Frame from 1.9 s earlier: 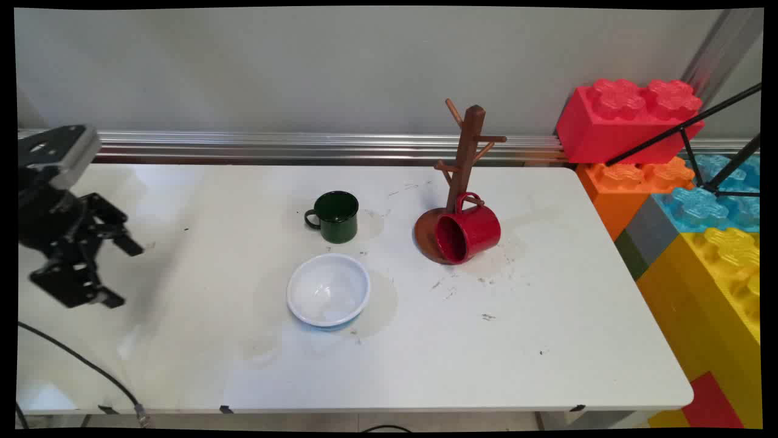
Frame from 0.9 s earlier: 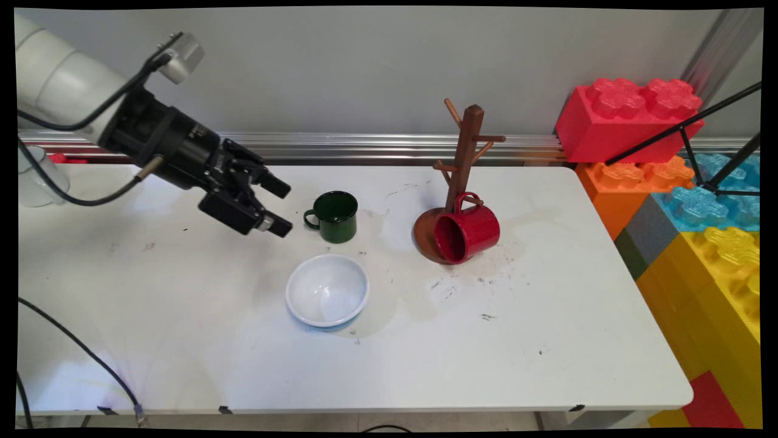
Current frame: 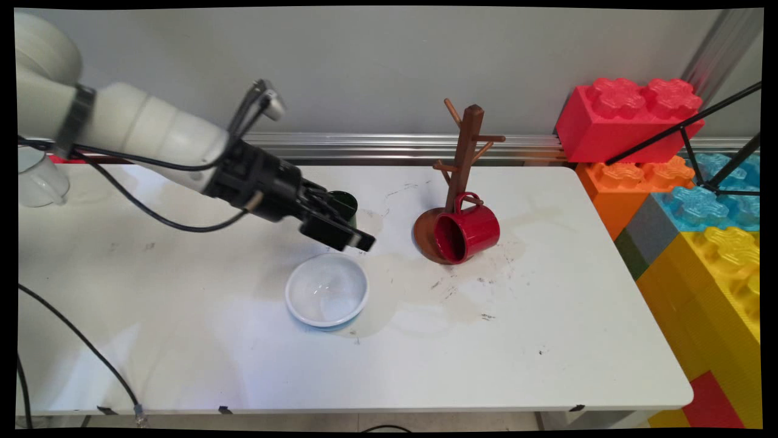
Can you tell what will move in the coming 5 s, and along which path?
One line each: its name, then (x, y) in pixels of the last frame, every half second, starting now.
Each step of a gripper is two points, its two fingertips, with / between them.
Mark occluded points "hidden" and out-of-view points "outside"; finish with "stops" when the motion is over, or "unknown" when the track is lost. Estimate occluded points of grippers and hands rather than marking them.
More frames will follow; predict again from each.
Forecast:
black robot gripper: (371, 243)/(351, 215) (411, 254)/(384, 227) (432, 255)/(404, 231) (447, 255)/(418, 233) (455, 252)/(427, 232) (467, 252)/(438, 233) (479, 252)/(449, 233) (490, 250)/(459, 232) (496, 246)/(466, 229) (498, 246)/(468, 229) (492, 245)/(475, 235)

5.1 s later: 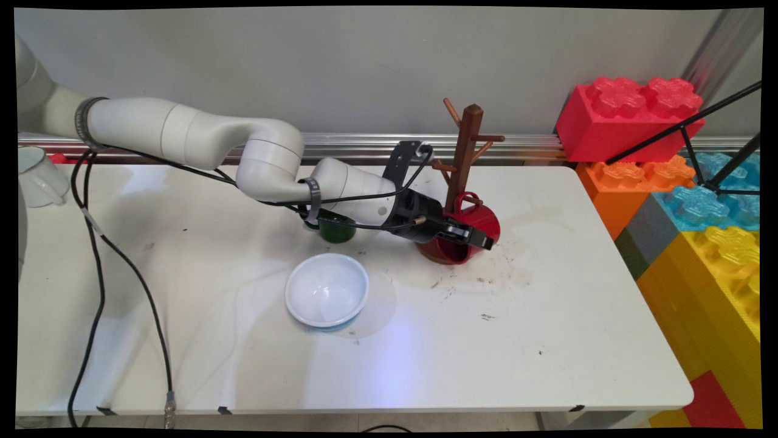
red mug: (469, 231) (476, 228) (483, 227) (495, 238) (503, 249) (493, 246) (479, 241) (465, 236) (456, 236) (445, 241) (434, 251)
black robot gripper: (491, 245)/(477, 236) (483, 245)/(478, 241) (490, 240)/(485, 237) (502, 242)/(496, 238) (513, 248)/(507, 245) (504, 246)/(498, 242) (489, 240)/(484, 236) (475, 234)/(470, 230) (468, 235)/(464, 231) (457, 243)/(454, 239) (444, 258)/(441, 253)

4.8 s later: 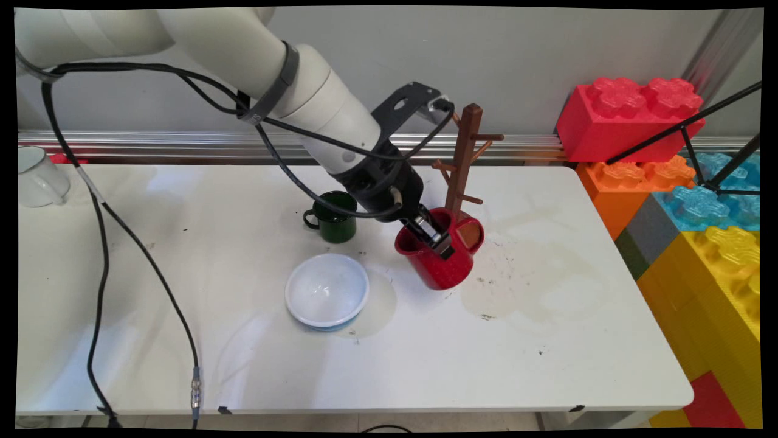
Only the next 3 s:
red mug: (436, 248) (430, 256) (425, 264) (419, 273) (415, 280) (414, 285) (414, 288)
black robot gripper: (449, 253)/(446, 248) (436, 266)/(434, 261) (424, 279)/(423, 273) (413, 294)/(413, 287) (404, 305)/(405, 298) (402, 314)/(403, 302) (403, 321)/(405, 304)

